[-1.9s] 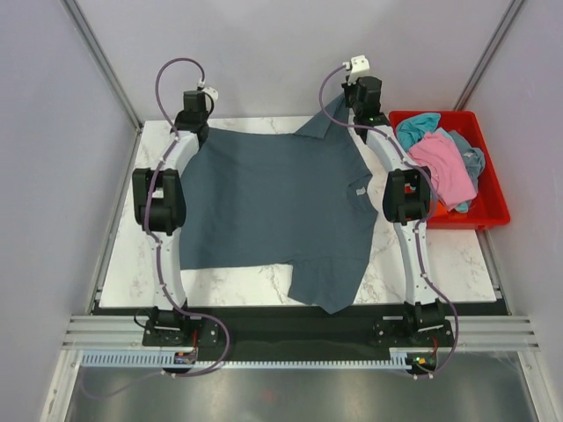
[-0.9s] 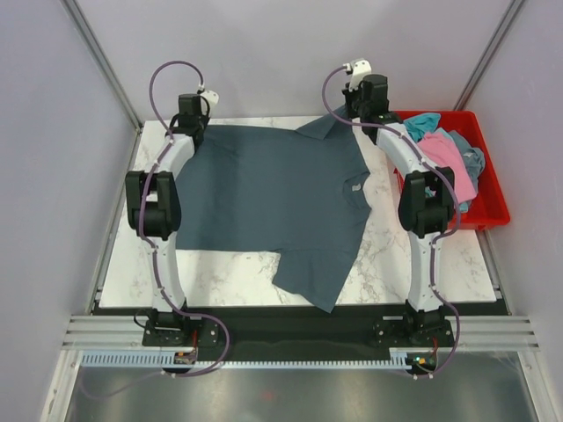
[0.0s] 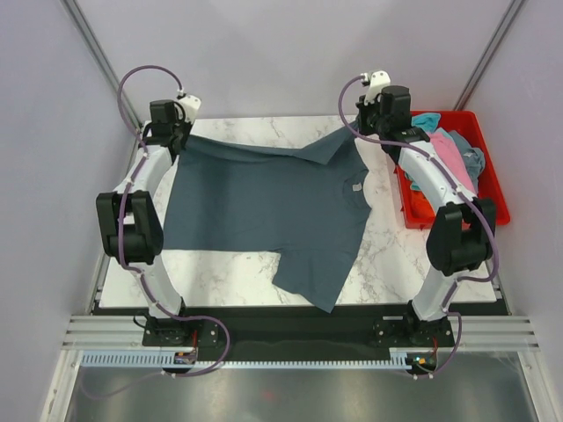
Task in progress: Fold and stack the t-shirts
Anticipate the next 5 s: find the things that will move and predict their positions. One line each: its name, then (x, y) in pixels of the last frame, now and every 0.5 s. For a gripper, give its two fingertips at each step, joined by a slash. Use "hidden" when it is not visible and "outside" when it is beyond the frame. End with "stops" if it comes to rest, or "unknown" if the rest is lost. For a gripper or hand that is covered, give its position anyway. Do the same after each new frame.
dark blue-grey t-shirt: (276, 207) (278, 212) (277, 215) (277, 216) (277, 216) (277, 215) (277, 208) (281, 198) (280, 196) (308, 177) (312, 197)
robot's left gripper: (178, 135)/(178, 135) (183, 156)/(183, 156) (181, 165)/(181, 165) (182, 181)/(182, 181) (182, 176)/(182, 176) (180, 165)/(180, 165) (184, 131)/(184, 131) (213, 116)/(213, 116) (209, 113)/(209, 113) (189, 106)/(189, 106) (118, 140)/(118, 140)
robot's right gripper: (358, 119)/(358, 119) (360, 126)/(360, 126) (359, 151)/(359, 151) (358, 170)/(358, 170) (356, 161)/(356, 161) (353, 150)/(353, 150) (351, 117)/(351, 117) (355, 88)/(355, 88) (371, 85)/(371, 85) (438, 49)/(438, 49) (542, 87)/(542, 87)

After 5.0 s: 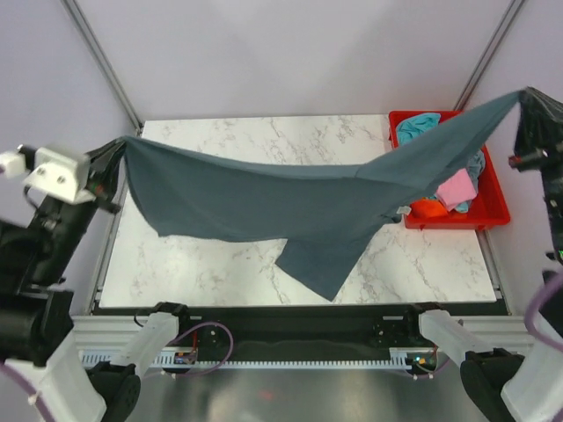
dark blue-grey t-shirt: (313, 194) (295, 254) (328, 253) (302, 260) (297, 216) (297, 212) (296, 212) (295, 212) (294, 213) (294, 219) (294, 223)
robot's left gripper: (123, 136)/(123, 136) (62, 157)/(62, 157) (175, 160)/(175, 160) (209, 178)/(209, 178) (214, 133)/(214, 133) (210, 132)/(210, 132) (198, 139)/(198, 139) (198, 137)/(198, 137) (200, 145)/(200, 145) (197, 155)/(197, 155) (191, 165)/(191, 165)
robot's right gripper: (531, 84)/(531, 84) outside (458, 60)/(458, 60) (372, 131)/(372, 131) (366, 102)/(366, 102) (367, 96)/(367, 96) (359, 91)/(359, 91) (361, 103)/(361, 103) (373, 103)/(373, 103) (376, 132)/(376, 132) (381, 145)/(381, 145)

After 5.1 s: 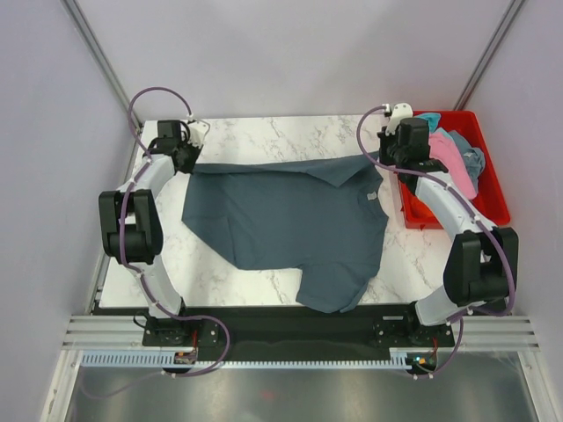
robot's left gripper: (190, 165)/(190, 165) (192, 173)/(192, 173) (193, 181)/(193, 181) (193, 186)/(193, 186) (188, 174)/(188, 174) (183, 172)/(205, 182) (185, 178)/(209, 185) (186, 186)/(208, 185) (188, 167)/(207, 167) (189, 172)/(207, 171) (194, 173)/(194, 173)
robot's right gripper: (382, 149)/(382, 149) (382, 159)/(382, 159) (380, 175)/(380, 175) (378, 182)/(378, 182) (373, 180)/(373, 180) (372, 177)/(372, 177) (372, 176)/(372, 176) (372, 174)/(372, 174) (372, 171)/(372, 171) (368, 173)/(368, 173) (366, 173)/(366, 173)

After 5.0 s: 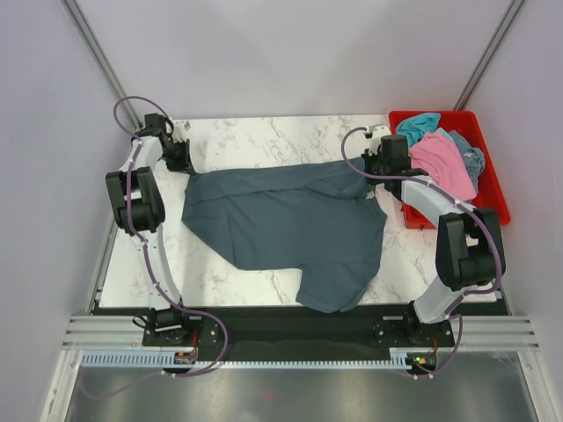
robot's left gripper: (194, 173)/(194, 173) (191, 159)/(191, 159) (182, 152)/(201, 152) (193, 160)/(215, 159) (211, 198)/(232, 197) (209, 206)/(231, 205) (208, 211)/(229, 209) stops
robot's right gripper: (366, 173)/(366, 173) (365, 173)/(365, 173) (363, 173)/(363, 173) (351, 167)/(369, 160) (322, 181)/(333, 173) (323, 185)/(333, 177) (327, 192)/(335, 185) (334, 187)/(334, 187) (337, 170)/(346, 164) (331, 155)/(339, 149) (326, 188)/(329, 186)

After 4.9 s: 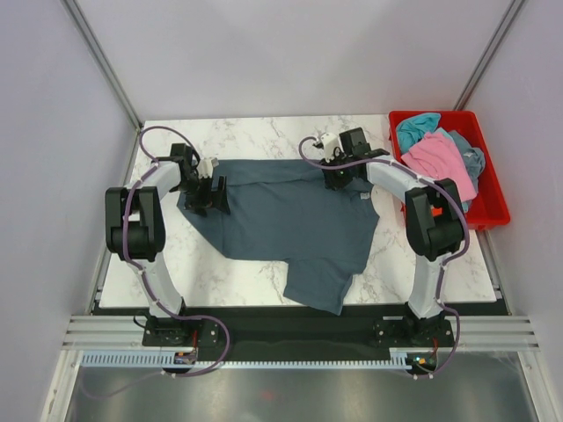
robot's left gripper: (207, 215)/(229, 213) (206, 215)/(228, 214) (206, 215)/(228, 214) (206, 215)/(228, 214) (206, 215)/(228, 214) (206, 215)/(228, 214) (205, 214)/(228, 213) (205, 209)/(228, 208) (205, 165)/(227, 164) stops
robot's right gripper: (326, 187)/(329, 184) (324, 188)/(327, 186) (326, 186)/(330, 183) (330, 185)/(330, 185) (331, 182)/(331, 182) (322, 189)/(322, 189) (316, 199)/(316, 199) (309, 200)/(317, 194) (350, 147)/(362, 146) (367, 142)/(378, 144) (362, 153)/(373, 155)

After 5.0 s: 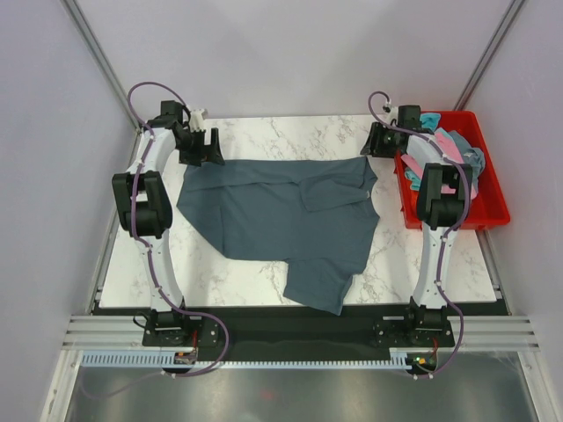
dark blue-grey t-shirt: (285, 221) (286, 220) (289, 218) (293, 215) (293, 215) (290, 206) (289, 199) stops
robot's left gripper: (202, 165)/(224, 164) (194, 164)/(217, 163) (187, 160)/(210, 160) (188, 164)/(208, 163) (198, 160)/(198, 160) (194, 146)/(194, 146) (182, 134)/(203, 134) (218, 152)/(236, 157) (211, 185)/(226, 190) (216, 186)/(225, 190) (220, 183)/(221, 184)
robot's right gripper: (361, 153)/(373, 155) (359, 160)/(364, 161) (365, 149)/(365, 149) (356, 148)/(356, 148) (358, 152)/(358, 152) (364, 142)/(364, 142) (360, 137)/(370, 136) (356, 121)/(371, 118) (321, 168)/(331, 164) (318, 179)/(327, 176) (320, 180)/(329, 177)

